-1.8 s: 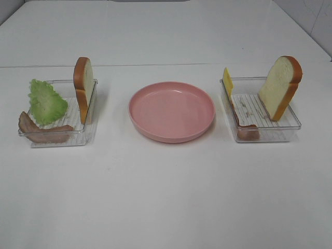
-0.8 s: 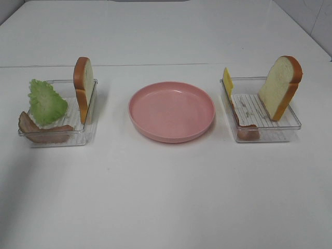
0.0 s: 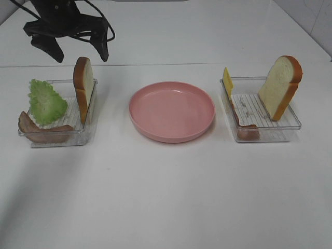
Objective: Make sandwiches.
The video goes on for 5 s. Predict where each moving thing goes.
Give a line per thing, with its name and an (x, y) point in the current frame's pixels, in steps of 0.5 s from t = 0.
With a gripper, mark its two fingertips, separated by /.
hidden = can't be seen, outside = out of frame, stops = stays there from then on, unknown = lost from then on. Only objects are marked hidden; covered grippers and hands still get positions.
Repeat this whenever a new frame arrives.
white bread slice: (84, 90) (83, 91) (80, 92) (111, 90) (150, 88) (178, 93) (182, 102) (174, 108) (170, 112) stops
left gripper: (61, 62)/(105, 61) (71, 78)/(94, 80) (70, 80)/(86, 82) (100, 78)/(115, 80) (138, 75)/(152, 77) (164, 80)/(178, 81) (164, 89)/(185, 89) (140, 79)/(174, 77) (78, 47)/(121, 51) (18, 46)/(59, 49) (5, 75)/(45, 77)

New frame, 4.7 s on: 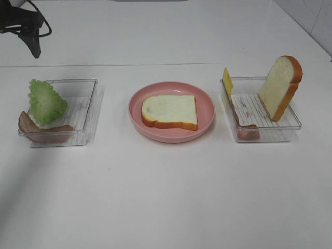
green lettuce leaf: (47, 102) (47, 102) (47, 102) (47, 102) (37, 83) (57, 40) (127, 47) (191, 68) (188, 87) (184, 99) (180, 102)
left gripper: (0, 56)/(37, 58) (9, 88)/(50, 89) (20, 92)/(46, 93) (29, 92)/(37, 93) (25, 72)/(29, 72) (45, 28)/(49, 28) (116, 37)/(120, 37) (180, 60)/(185, 60) (175, 83)/(180, 82) (170, 96)/(175, 96) (167, 95)/(171, 96)

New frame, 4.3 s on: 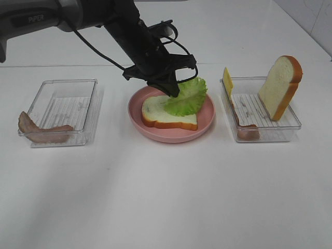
green lettuce leaf: (186, 98) (182, 101) (177, 104) (173, 106) (171, 108) (170, 109) stops
left gripper: (172, 96)/(176, 96) (168, 96)/(173, 96) (165, 95)/(169, 96) (156, 91)/(163, 93) (128, 73)/(151, 81) (99, 54)/(138, 69) (19, 76)/(64, 83) (3, 115)/(51, 119) (11, 122)/(51, 125) (7, 122)/(44, 124) (4, 121)/(41, 123)

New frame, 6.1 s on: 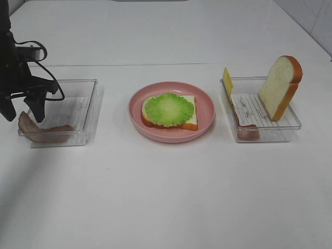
brown bacon strip: (43, 131) (43, 131) (43, 131) (43, 131) (43, 131) (43, 131) (43, 131) (44, 126) (32, 103) (53, 76) (82, 49)
left gripper: (11, 121)/(39, 122) (14, 121)/(35, 122) (15, 121)/(34, 122) (17, 121)/(33, 122) (17, 122)/(29, 123) (15, 123)/(26, 124) (16, 124)/(22, 125) (18, 117)/(23, 117) (19, 93)/(24, 93) (39, 66)/(44, 65) (65, 39)/(70, 38)

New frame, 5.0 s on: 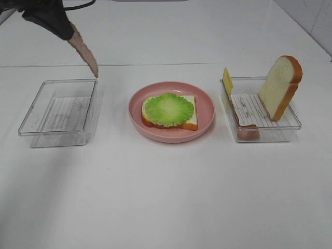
brown bacon strip: (82, 49) (137, 70) (178, 82) (200, 89) (187, 100) (178, 103) (173, 104) (169, 107) stops
left gripper: (65, 39)/(70, 38) (129, 55)/(133, 54) (172, 68)/(177, 67) (190, 79)/(195, 78) (169, 93)/(173, 92) (153, 97)/(157, 97) (148, 98)/(152, 98) (136, 96)/(155, 99) (104, 68)/(139, 73) (37, 26)/(84, 30) (0, 9)/(32, 12)

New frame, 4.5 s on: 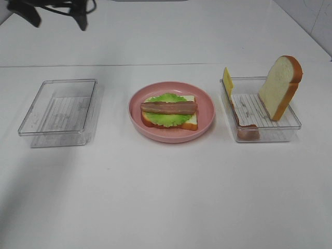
left gripper: (37, 26)/(84, 30) (0, 9)/(32, 12) outside outside outside outside outside outside outside outside outside
right gripper: outside outside outside outside outside outside outside outside (266, 76)/(316, 79) (251, 81)/(299, 84) (227, 90)/(271, 91)

